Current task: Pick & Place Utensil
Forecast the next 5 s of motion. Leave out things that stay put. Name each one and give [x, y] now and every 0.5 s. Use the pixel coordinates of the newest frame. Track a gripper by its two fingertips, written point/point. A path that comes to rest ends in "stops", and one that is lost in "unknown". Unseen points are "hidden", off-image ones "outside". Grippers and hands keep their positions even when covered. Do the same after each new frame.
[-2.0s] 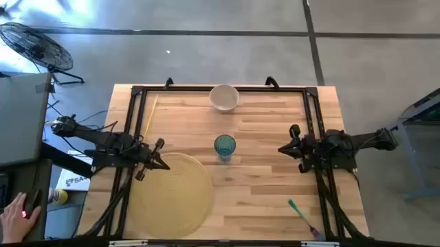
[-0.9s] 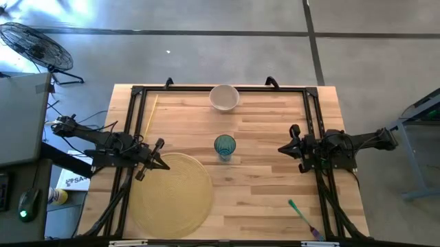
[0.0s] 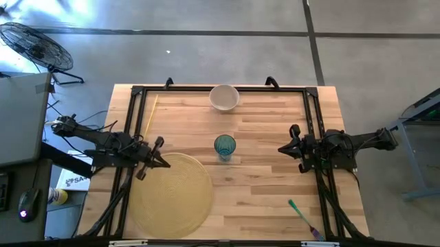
teal plastic cup: [225, 148] [225, 148] [225, 148] [225, 148] [225, 148] [225, 148] [224, 148] [223, 148] [221, 148] [215, 150] [202, 153]
robot's left gripper: [171, 166]/[171, 166] [173, 162]/[173, 162] [173, 163]/[173, 163] [174, 160]/[174, 160] [174, 158]/[174, 158] [174, 156]/[174, 157] [175, 154]/[175, 154] [175, 152]/[175, 152] [175, 152]/[175, 152] [173, 153]/[173, 153] [169, 154]/[169, 154]
robot's right gripper: [278, 151]/[278, 150] [280, 142]/[279, 141] [286, 130]/[286, 129] [268, 141]/[268, 140] [255, 158]/[255, 156] [247, 160]/[248, 151] [236, 162]/[239, 147] [224, 163]/[228, 147] [215, 160]/[220, 144] [210, 162]/[214, 147] [196, 164]/[200, 148]

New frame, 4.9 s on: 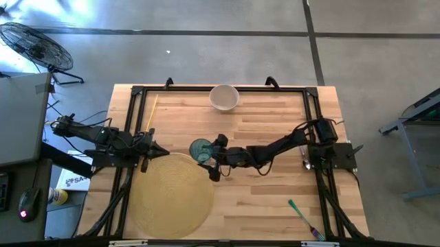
teal plastic cup: [202, 152] [200, 156] [193, 159] stops
robot's right gripper: [198, 164]/[202, 148] [194, 169]/[197, 154] [190, 172]/[193, 156] [191, 171]/[194, 156] [192, 174]/[195, 157] [200, 172]/[202, 155] [208, 164]/[212, 147] [217, 123]/[223, 109] [220, 116]/[225, 105] [220, 114]/[224, 105] [222, 112]/[224, 108]

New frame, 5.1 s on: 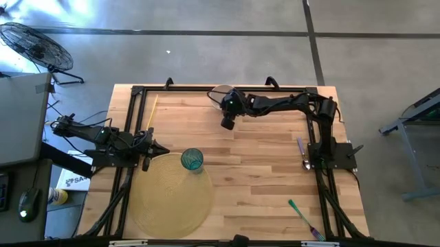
white bowl: [225, 98] [229, 99] [228, 105] [231, 127] [232, 156] [226, 180] [209, 196] [203, 199] stops
robot's left gripper: [169, 151]/[169, 151] [170, 151]/[170, 151] [170, 151]/[170, 151] [170, 151]/[170, 151] [169, 154]/[169, 154] [169, 154]/[169, 154] [169, 153]/[169, 153] [169, 153]/[169, 153] [168, 162]/[168, 162] [158, 192]/[158, 192] [159, 224]/[159, 224]
robot's right gripper: [222, 112]/[224, 108] [222, 112]/[222, 111] [220, 118]/[220, 117] [222, 136]/[222, 135] [228, 172]/[228, 172] [226, 200]/[226, 200] [211, 216]/[211, 215] [207, 219]/[206, 217] [204, 221]/[203, 215] [207, 217]/[206, 210] [208, 211]/[208, 204]

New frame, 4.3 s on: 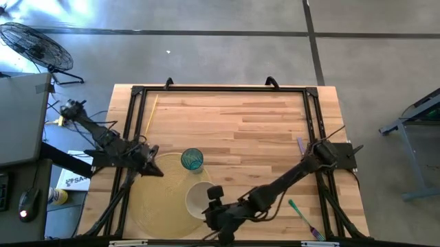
white bowl: [203, 200] [204, 200] [204, 200] [204, 200] [204, 200] [204, 200] [203, 200] [203, 200] [203, 201] [202, 200] [189, 201]
robot's left gripper: [163, 177]/[163, 177] [154, 212]/[154, 212] [176, 231]/[176, 231] [203, 217]/[201, 223] [206, 215]/[202, 227] [201, 209]/[198, 221] [197, 212]/[195, 217] [197, 214]/[195, 218] [196, 216]/[195, 218] [195, 217]/[195, 217] [185, 217]/[185, 217]
robot's right gripper: [204, 222]/[202, 215] [208, 213]/[208, 206] [213, 212]/[213, 205] [235, 213]/[236, 206] [238, 213]/[239, 206] [236, 212]/[237, 205] [235, 213]/[237, 206] [235, 212]/[236, 205] stops

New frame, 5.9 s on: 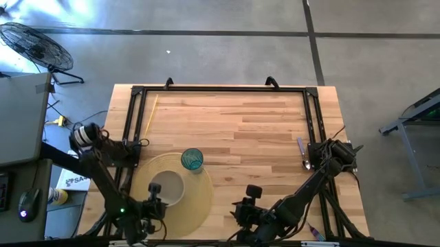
iridescent metal fork: [307, 221] [307, 221] [307, 221] [307, 221] [307, 221] [307, 221] [307, 221] [307, 221] [307, 221] [298, 214] [279, 205]
robot's left gripper: [169, 206]/[169, 206] [169, 208]/[169, 208] [169, 207]/[169, 210] [171, 211]/[170, 217] [180, 209]/[180, 215] [185, 206]/[185, 212] [187, 211]/[186, 217] [187, 212]/[186, 218] [189, 212]/[188, 219] [200, 207]/[200, 214] [208, 198]/[211, 210]
robot's right gripper: [231, 211]/[232, 205] [230, 212]/[232, 205] [229, 212]/[231, 205] [230, 212]/[231, 205] [257, 217]/[260, 211] [293, 221]/[297, 217] [303, 222]/[307, 218] [307, 226]/[312, 223] [307, 224]/[308, 223] [297, 210]/[297, 210] [279, 204]/[279, 204]

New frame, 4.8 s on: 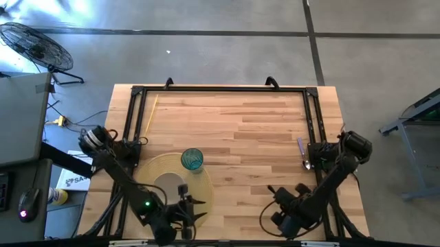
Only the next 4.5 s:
iridescent metal fork: [286, 204] [269, 207] [248, 204] [239, 197] [233, 195] [227, 199] [221, 202] [201, 197] [179, 190] [156, 183]
robot's left gripper: [206, 202]/[208, 212] [213, 198]/[216, 210] [219, 195]/[223, 206] [224, 187]/[229, 197] [225, 188]/[228, 193] [226, 192]/[226, 192] [222, 200]/[222, 200] [185, 209]/[185, 209] [152, 174]/[152, 174] [146, 180]/[146, 180]
robot's right gripper: [286, 203]/[287, 203] [267, 205]/[268, 205] [246, 201]/[246, 201] [242, 194]/[242, 194] [241, 192]/[241, 192] [240, 192]/[240, 191] [234, 202]/[235, 198] [230, 213]/[232, 206] stops

